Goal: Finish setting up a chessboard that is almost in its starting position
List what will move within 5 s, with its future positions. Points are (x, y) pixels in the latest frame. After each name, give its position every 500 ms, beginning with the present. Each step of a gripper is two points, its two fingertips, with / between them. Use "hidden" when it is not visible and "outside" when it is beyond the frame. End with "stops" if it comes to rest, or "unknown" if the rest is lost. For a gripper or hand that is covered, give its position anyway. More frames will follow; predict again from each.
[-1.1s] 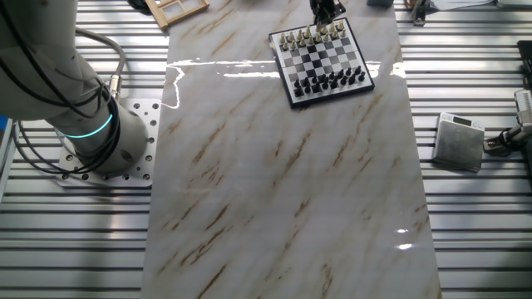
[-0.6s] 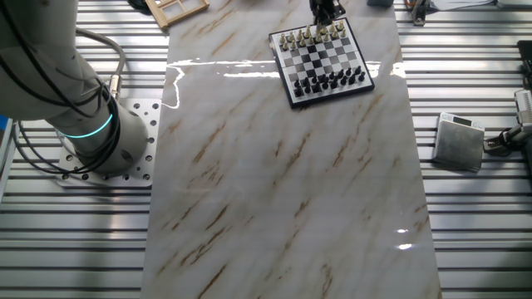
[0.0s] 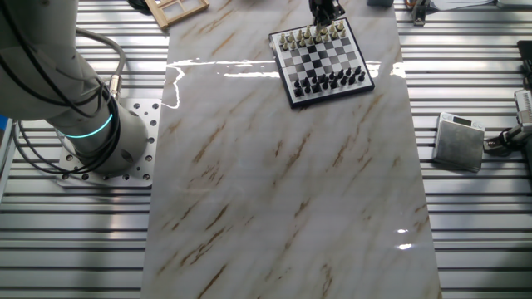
gripper: (317, 28)/(318, 30) (316, 29)/(317, 31) (316, 29)/(317, 31) (315, 30)/(317, 32) (315, 30)/(317, 32) (314, 29)/(318, 34) (314, 28)/(318, 33) (312, 23)/(316, 29) (315, 21)/(319, 27) (331, 26)/(331, 26) (331, 25)/(331, 25)

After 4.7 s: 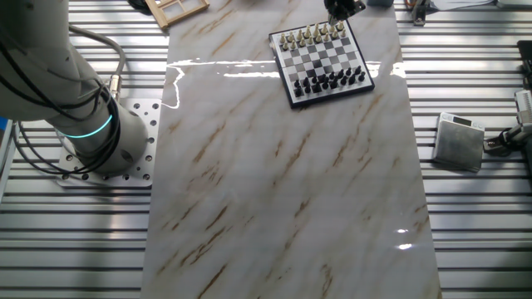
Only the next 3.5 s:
gripper: (332, 25)/(332, 25) (332, 26)/(332, 26) (337, 41)/(337, 41) (341, 55)/(341, 55) (341, 54)/(341, 54) (344, 79)/(344, 79) (344, 92)/(344, 92) (344, 93)/(344, 93)

